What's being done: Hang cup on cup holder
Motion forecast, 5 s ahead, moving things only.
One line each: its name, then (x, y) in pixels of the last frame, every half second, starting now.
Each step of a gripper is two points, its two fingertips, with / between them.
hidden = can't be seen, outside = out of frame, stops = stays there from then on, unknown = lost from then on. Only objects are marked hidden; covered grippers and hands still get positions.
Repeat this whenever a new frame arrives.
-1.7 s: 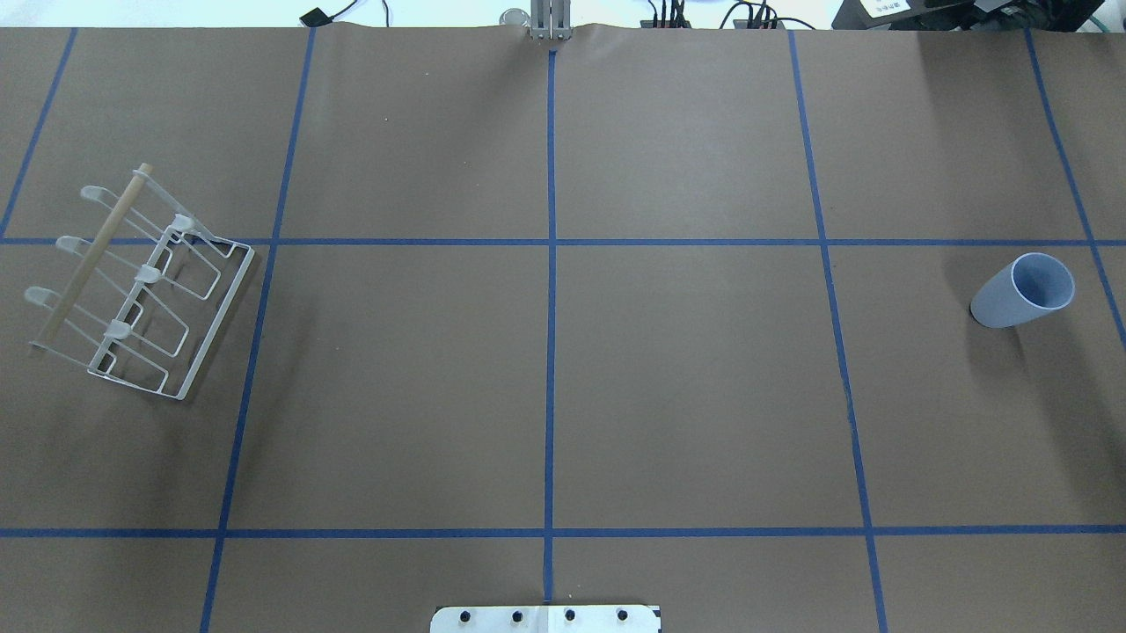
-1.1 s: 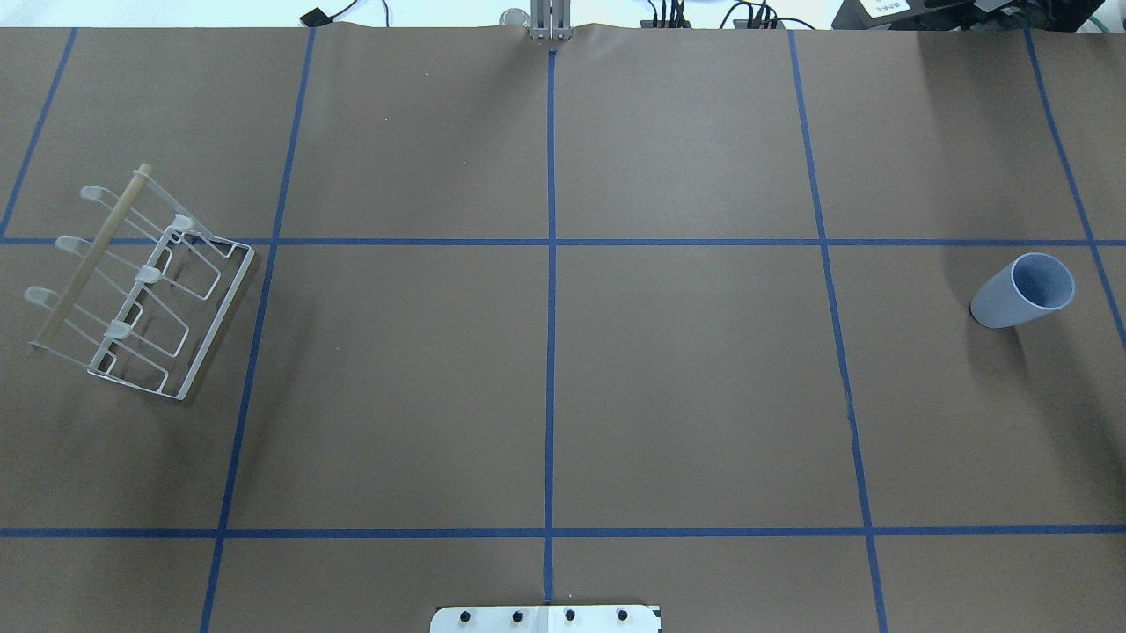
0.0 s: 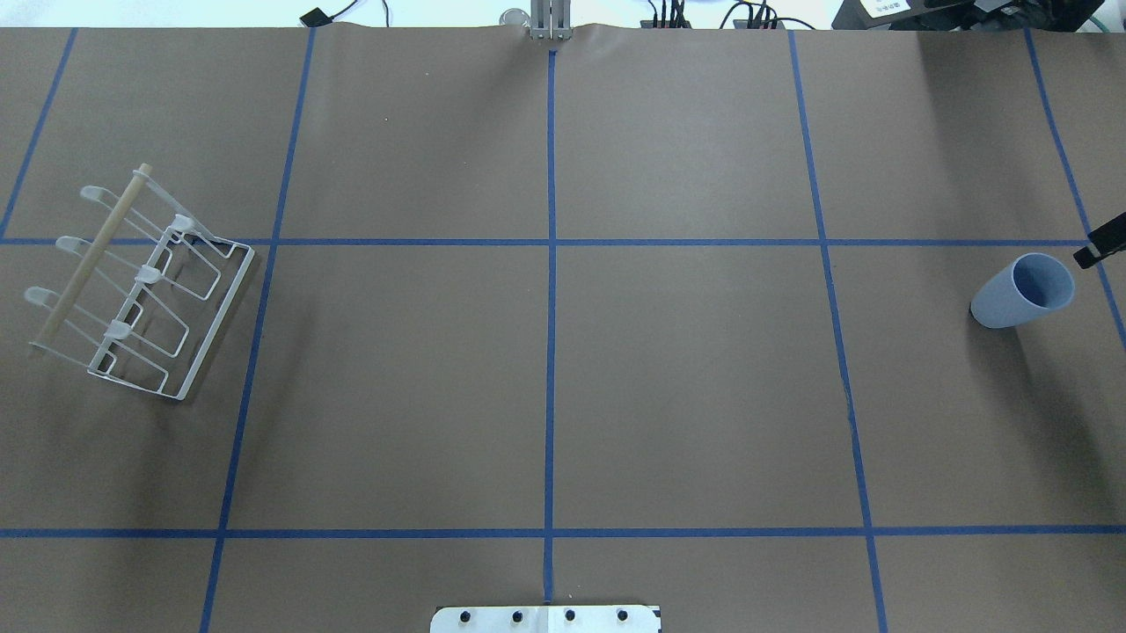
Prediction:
light blue cup: (1020, 292) (1020, 292) (1020, 292) (1015, 288) (1004, 281) (981, 259) (922, 207) (853, 203) (788, 196) (675, 233) (623, 251)
robot's left gripper: outside outside outside outside outside outside outside outside outside/(22, 127) (99, 157)/(105, 110) (261, 197)/(253, 129)
robot's right gripper: (1081, 257)/outside (1054, 259)/(1107, 245) (1040, 267)/(1091, 254) (1028, 280)/(1066, 268) (1034, 275)/(1038, 273) (1012, 252)/(1014, 251) (952, 206)/(954, 206) (878, 209)/(880, 210) (815, 213)/(816, 215) (705, 253)/(706, 255) (637, 283)/(639, 286)

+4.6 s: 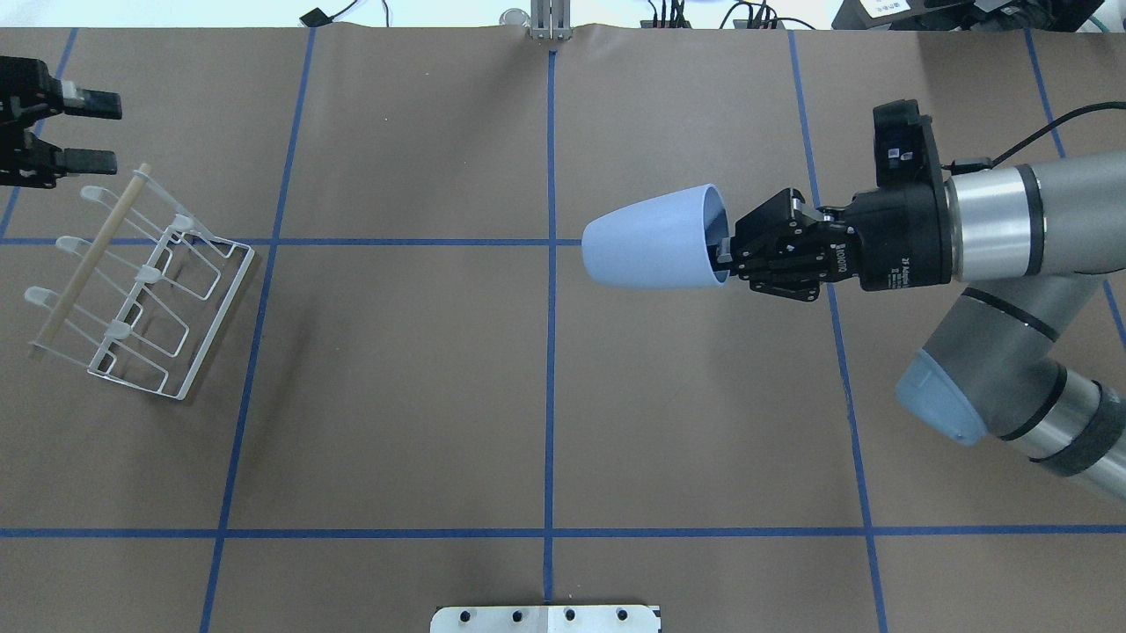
light blue cup: (658, 239) (617, 253) (576, 268) (548, 269) (544, 263) (548, 265) (550, 267) (545, 254) (540, 241) (468, 141) (351, 61)
robot's left gripper: (119, 161)/(123, 111) (282, 201)/(272, 131) (358, 201)/(343, 116) (440, 227)/(424, 137) (478, 249)/(464, 158) (504, 277)/(493, 186) (511, 287)/(500, 198) (513, 281)/(506, 214) (503, 274)/(493, 205) (417, 151)/(409, 79) (295, 61)/outside
robot's right gripper: (690, 261)/(691, 263) (633, 284)/(634, 287) (606, 291)/(607, 293) (581, 295)/(581, 297) (577, 287)/(577, 290) (580, 290)/(580, 293) (582, 293)/(582, 297) (590, 283)/(592, 312) (658, 255)/(657, 302) (759, 188)/(764, 220) (851, 111)/(879, 130)

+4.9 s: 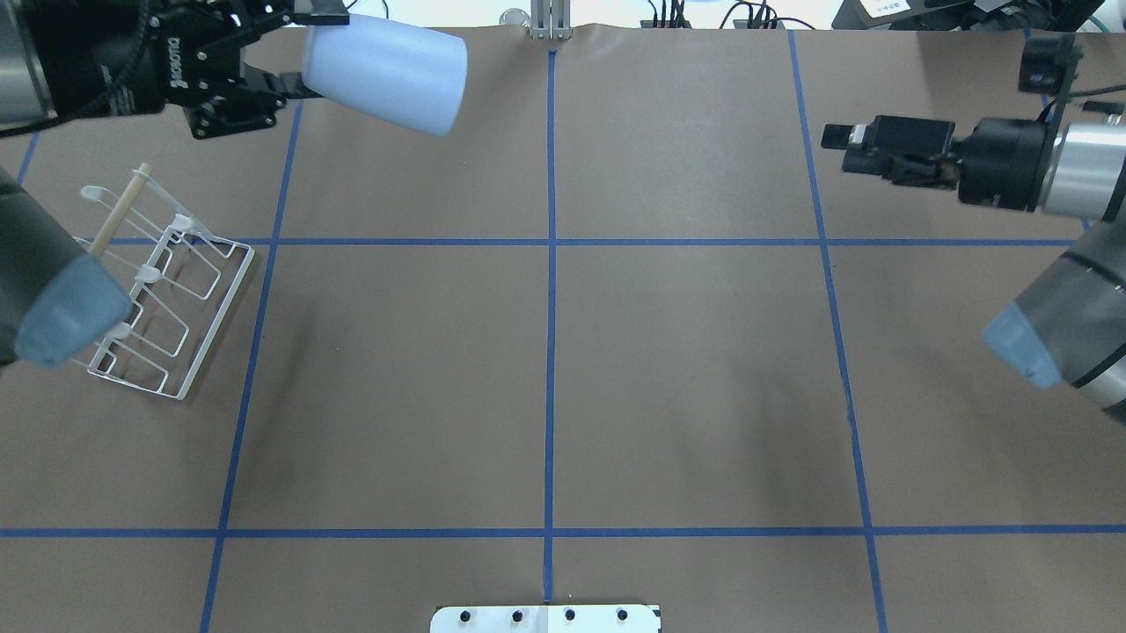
light blue cup: (387, 72) (263, 36) (169, 40) (98, 77) (122, 138) (142, 169) (159, 193) (186, 219) (202, 248) stops
robot's left gripper: (331, 79)/(340, 14) (192, 15)/outside (94, 6)/outside (33, 39)/(95, 33) (65, 105)/(124, 104) (94, 137)/(152, 137) (113, 156)/(169, 158) (133, 174)/(187, 176) (124, 175)/(195, 179) (50, 145)/(128, 160) outside
robot's right gripper: (823, 132)/(842, 154) (938, 59)/(992, 60) (1045, 79)/(1116, 64) outside outside outside (1124, 169)/outside (1124, 171)/outside (1124, 171)/outside (1124, 172)/outside outside

